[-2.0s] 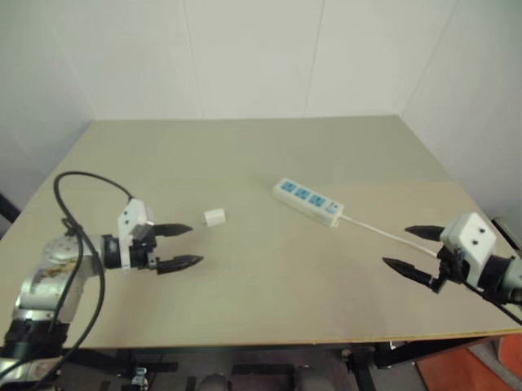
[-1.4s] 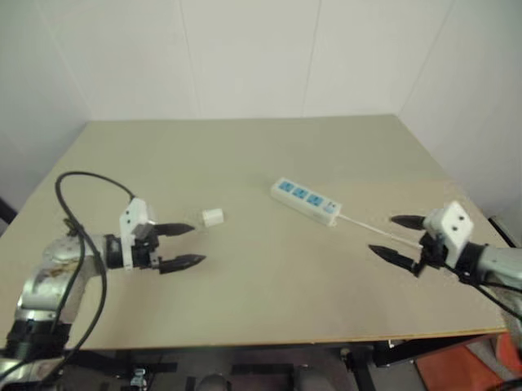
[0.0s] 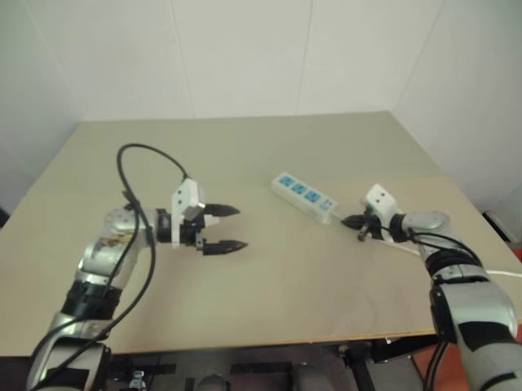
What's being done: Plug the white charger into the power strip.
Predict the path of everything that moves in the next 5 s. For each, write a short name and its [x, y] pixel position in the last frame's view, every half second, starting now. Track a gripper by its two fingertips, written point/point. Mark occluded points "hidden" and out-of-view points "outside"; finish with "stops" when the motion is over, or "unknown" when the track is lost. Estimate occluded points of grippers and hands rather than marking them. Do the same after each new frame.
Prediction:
white power strip with blue sockets: [305, 198] [289, 231] [293, 234] [295, 235] [295, 235] [295, 235] [293, 232] [291, 233] [271, 245] [256, 249] [255, 247]
left gripper: [241, 212]/[248, 244] [241, 213]/[249, 246] [243, 218]/[248, 250] [241, 220]/[247, 253] [238, 219]/[245, 251] [237, 219]/[244, 252] [238, 221]/[245, 253] [239, 222]/[245, 254] [221, 201]/[226, 230] [220, 182]/[227, 208] [216, 193]/[220, 220]
right gripper: [343, 219]/[341, 222] [336, 248]/[333, 253] [346, 240]/[336, 254] [354, 226]/[336, 251] [330, 228]/[313, 251] [325, 232]/[309, 254] [323, 231]/[308, 253] [323, 232]/[308, 253] [304, 236]/[295, 262] [288, 238]/[282, 266] [287, 237]/[281, 264]

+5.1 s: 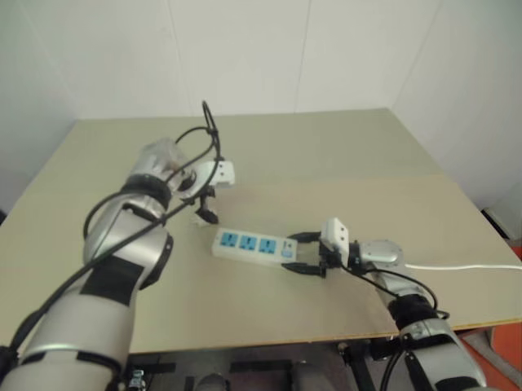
white charger: [207, 218] [207, 218] [207, 217] [219, 202] [237, 186] [251, 209] [254, 238] [258, 254] [260, 259] [262, 264] [257, 267]
white power strip with blue sockets: [254, 247] [255, 245] [255, 244] [258, 244] [260, 249] [253, 267] [249, 270] [246, 272] [246, 272] [246, 273] [243, 274]
left gripper: [215, 195]/[219, 222] [217, 199]/[221, 225] [216, 206]/[219, 228] [229, 194]/[232, 208] [249, 176]/[252, 188] [263, 194]/[263, 205] [264, 223]/[265, 235] [268, 240]/[268, 252] [271, 245]/[270, 256] [273, 250]/[273, 262] [266, 253]/[267, 266]
right gripper: [287, 237]/[281, 264] [287, 236]/[280, 263] [288, 235]/[280, 262] [290, 236]/[282, 264] [292, 241]/[285, 269] [286, 252]/[284, 282] [281, 254]/[279, 285] [280, 255]/[277, 287] [278, 255]/[276, 287] stops

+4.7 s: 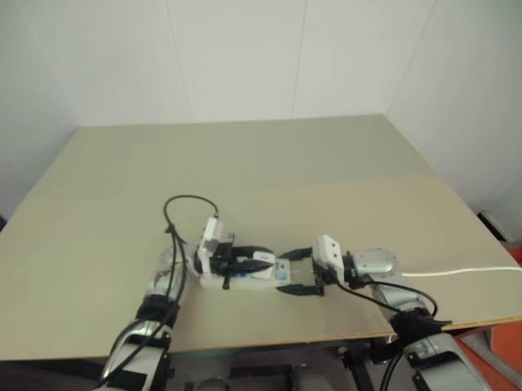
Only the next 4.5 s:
white charger: [263, 266] [253, 267] [253, 270] [253, 271] [253, 271] [254, 271] [260, 272] stops
left gripper: [273, 252]/[273, 264] [262, 254]/[263, 267] [262, 257]/[262, 271] [258, 257]/[259, 274] [251, 255]/[250, 282] [239, 254]/[235, 290] [209, 241]/[206, 277] [189, 241]/[187, 280] [188, 241]/[188, 280] [194, 235]/[194, 274]
right gripper: [277, 257]/[276, 288] [273, 257]/[271, 288] [273, 258]/[270, 289] [272, 259]/[269, 290] [272, 259]/[269, 290] [276, 258]/[274, 290] [295, 254]/[296, 289] [350, 254]/[354, 296] [384, 251]/[387, 297] [386, 250]/[385, 296]

